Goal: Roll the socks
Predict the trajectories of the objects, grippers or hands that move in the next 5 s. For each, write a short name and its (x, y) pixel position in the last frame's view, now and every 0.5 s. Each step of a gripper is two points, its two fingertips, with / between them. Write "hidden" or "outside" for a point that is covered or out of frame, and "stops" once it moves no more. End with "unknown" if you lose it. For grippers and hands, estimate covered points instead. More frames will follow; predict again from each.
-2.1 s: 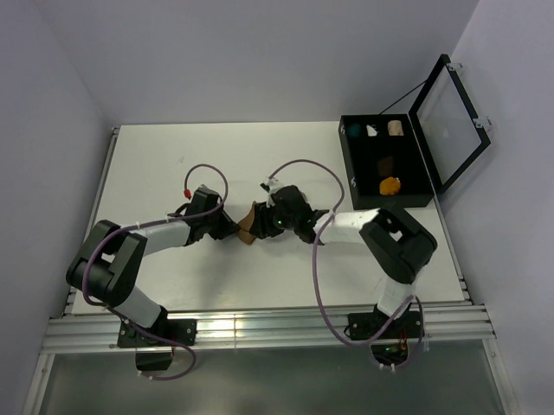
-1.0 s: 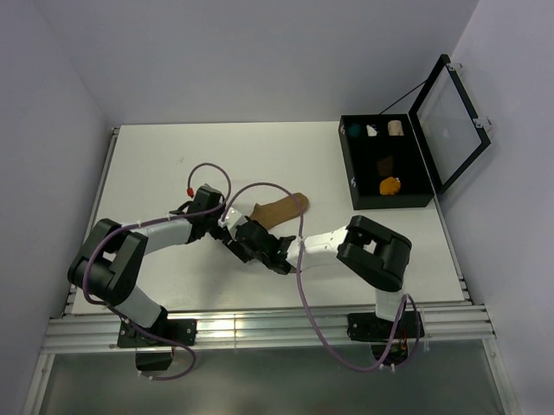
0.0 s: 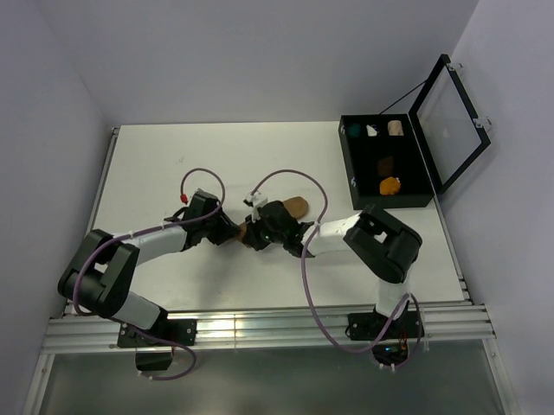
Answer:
robot's left gripper: (233, 234)/(239, 229) (234, 234)/(241, 227) (240, 234)/(246, 228) (245, 231)/(247, 228) (241, 232)/(244, 230) (241, 232)/(244, 230) (241, 231)/(244, 229) (232, 232)/(244, 222) (236, 232)/(247, 223) (240, 231)/(249, 224) (239, 229)/(250, 220)
robot's right gripper: (245, 239)/(245, 239) (250, 238)/(250, 238) (252, 237)/(252, 237) (254, 234)/(262, 233) (246, 242)/(257, 234) (243, 243)/(254, 234) (249, 240)/(249, 240) (252, 235)/(252, 235) stops

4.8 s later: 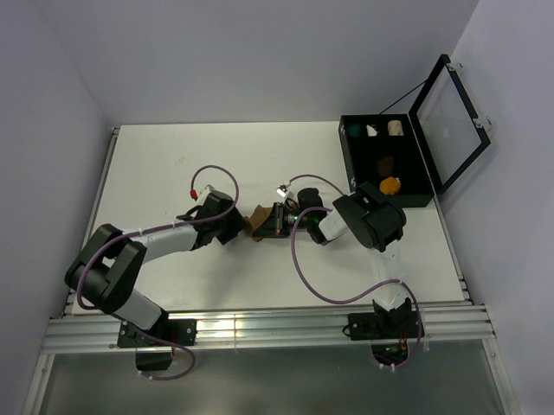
robot's left gripper: (237, 233)/(249, 223) (242, 227)/(250, 221) (247, 222)/(249, 221) (243, 226)/(245, 225) (242, 227)/(245, 225) (240, 225)/(243, 224) (227, 230)/(244, 219) (230, 228)/(245, 216) (239, 233)/(250, 224) stops
robot's right gripper: (254, 235)/(254, 235) (254, 235)/(254, 235) (255, 232)/(258, 233) (249, 234)/(261, 228) (242, 241)/(253, 233) (247, 237)/(248, 236) (248, 234)/(248, 234) (253, 237)/(253, 237) (255, 236)/(255, 236) (253, 235)/(257, 235) (245, 238)/(255, 232)

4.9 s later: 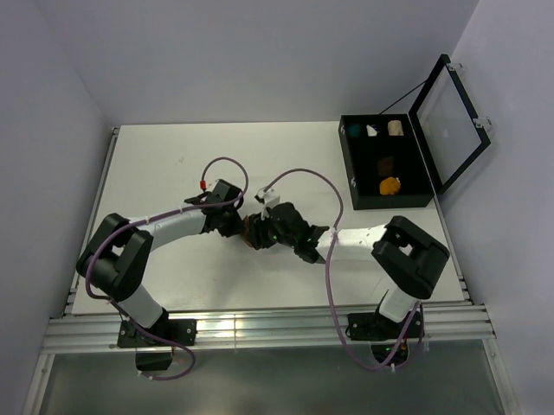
robot's left gripper: (241, 231)/(244, 229) (240, 232)/(243, 230) (239, 230)/(242, 228) (229, 228)/(243, 217) (234, 228)/(246, 218) (242, 229)/(249, 223) (247, 226)/(251, 224) (247, 226)/(251, 224) (247, 226)/(251, 224) (241, 228)/(252, 220) (238, 225)/(253, 213)
robot's right gripper: (246, 235)/(256, 230) (242, 243)/(251, 236) (246, 238)/(247, 238) (250, 236)/(250, 236) (255, 235)/(255, 235) (256, 234)/(256, 234) (256, 232)/(262, 233) (252, 235)/(263, 230) (251, 235)/(261, 229) (255, 230)/(255, 230) (261, 227)/(261, 227)

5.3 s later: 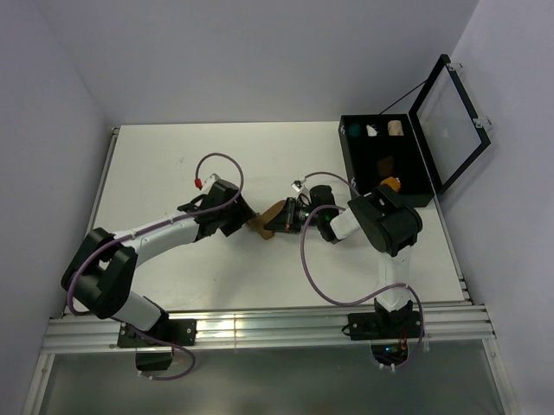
robot's left gripper: (241, 225)/(255, 214) (247, 228)/(260, 219) (253, 224)/(260, 220) (254, 224)/(260, 220) (254, 224)/(261, 220) (254, 224)/(261, 220) (251, 224)/(261, 219) (241, 226)/(259, 215) (244, 226)/(261, 216) (249, 224)/(265, 215) (258, 219)/(265, 215)

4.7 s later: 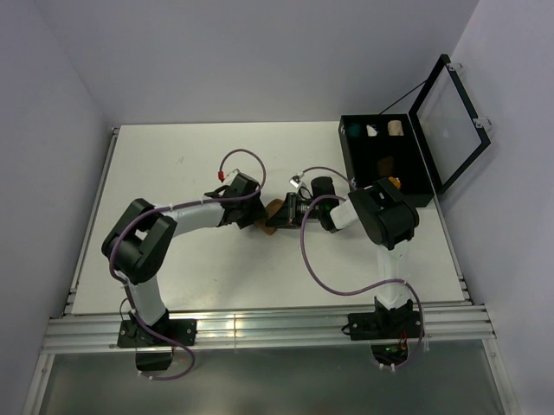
robot's left gripper: (254, 221)/(266, 215) (259, 219)/(265, 216) (258, 220)/(265, 218) (258, 222)/(265, 219) (254, 223)/(266, 219) (242, 226)/(261, 216) (245, 225)/(262, 215) (251, 224)/(263, 217) (259, 221)/(266, 218) stops
robot's right gripper: (267, 226)/(267, 226) (271, 225)/(278, 226) (266, 227)/(277, 221) (262, 233)/(273, 226) (263, 232)/(268, 228) (265, 232)/(269, 232) (267, 230)/(270, 232) (267, 230)/(269, 232) (271, 227)/(277, 228) (267, 224)/(279, 218) (262, 231)/(273, 224)

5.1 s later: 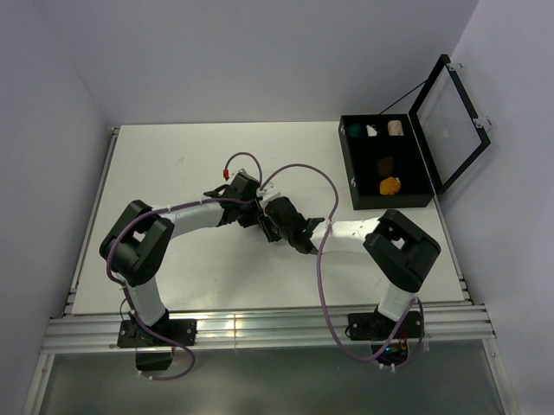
robot's left gripper: (260, 222)/(266, 219) (254, 224)/(268, 218) (247, 228)/(266, 219) (248, 229)/(265, 221) (258, 225)/(264, 221) (259, 224)/(265, 221) (259, 224)/(265, 221) (247, 228)/(265, 220) (242, 226)/(260, 217) (247, 228)/(260, 222) (254, 226)/(263, 221)

